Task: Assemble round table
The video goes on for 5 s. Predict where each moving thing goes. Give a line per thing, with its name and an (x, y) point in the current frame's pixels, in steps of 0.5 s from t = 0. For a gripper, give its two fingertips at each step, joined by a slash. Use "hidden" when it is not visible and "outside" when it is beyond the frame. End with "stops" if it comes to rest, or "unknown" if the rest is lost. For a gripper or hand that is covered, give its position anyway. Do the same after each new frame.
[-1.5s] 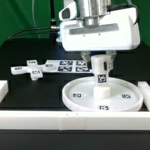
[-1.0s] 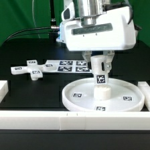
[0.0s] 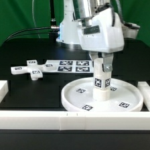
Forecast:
gripper: (97, 68)/(108, 71) (92, 70)/(111, 71) (91, 74)/(119, 72) (90, 76)/(117, 71) (93, 77)/(113, 70) (95, 78)/(106, 70) (101, 80)/(103, 70) (106, 79)/(100, 70) (102, 78)/(99, 72) (102, 78)/(99, 72) (97, 78)/(102, 73)

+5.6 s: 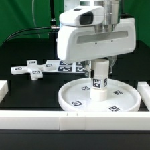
white round tabletop: (100, 97) (103, 96) (103, 96) (103, 97) (103, 97) stops
white cylindrical table leg: (100, 77) (104, 76) (103, 77) (103, 77) (103, 77) (103, 77) stops
gripper: (92, 77)/(106, 74) (95, 76)/(112, 75) (95, 75)/(111, 76) (98, 74)/(112, 77) (100, 74)/(109, 77) (106, 73)/(108, 78) (105, 72)/(114, 79) (99, 73)/(118, 78) (95, 71)/(122, 71) (94, 73)/(122, 70) (96, 75)/(118, 69)

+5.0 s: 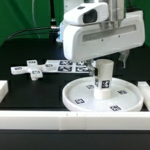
white round tabletop: (103, 96) (103, 96) (103, 96) (103, 96) (103, 96) (99, 96) (99, 96) (100, 97) (101, 97) (103, 97) (103, 96)
white cylindrical table leg: (104, 77) (104, 77) (104, 77) (104, 77) (104, 77) (100, 77) (100, 77) (101, 77) (102, 77) (103, 77) (103, 77)
gripper: (96, 75)/(118, 69) (99, 77)/(112, 68) (103, 78)/(106, 68) (106, 79)/(101, 69) (105, 77)/(101, 71) (99, 78)/(97, 71) (97, 77)/(100, 72) (94, 76)/(106, 72) (93, 75)/(108, 73) (95, 74)/(112, 74) (96, 73)/(112, 75)

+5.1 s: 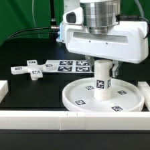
gripper: (97, 72)/(112, 75) (99, 72)/(111, 76) (103, 71)/(108, 77) (103, 70)/(113, 78) (97, 71)/(119, 76) (96, 71)/(121, 71) (93, 68)/(119, 68) (83, 63)/(108, 61) (79, 68)/(101, 62) (72, 68)/(88, 60) (47, 65)/(65, 57)

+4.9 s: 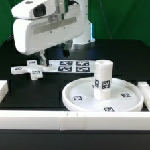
white cross-shaped table base: (34, 69) (34, 69) (34, 69) (34, 69) (34, 69) (34, 69) (34, 69) (34, 69) (33, 69) (33, 68) (48, 55)
gripper: (48, 64)/(65, 57) (42, 65)/(58, 57) (33, 64)/(48, 56) (26, 64)/(40, 56) (23, 65)/(37, 58) (24, 67)/(38, 59) (24, 73)/(38, 64) (25, 74)/(39, 66) (27, 74)/(37, 67) (27, 73)/(37, 67) (37, 62)/(48, 56)

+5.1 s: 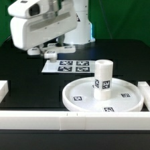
white cross-shaped table base: (52, 51) (77, 46) (76, 46) (91, 38) (106, 44) (106, 48) (102, 51) (103, 54) (104, 58) stops
gripper: (43, 58)/(54, 53) (70, 50)/(83, 45) (71, 49)/(84, 43) (83, 43)/(97, 37) (100, 49)/(112, 43) (99, 53)/(111, 46) (95, 54)/(107, 48) (97, 57)/(110, 51) (97, 64)/(108, 57) stops

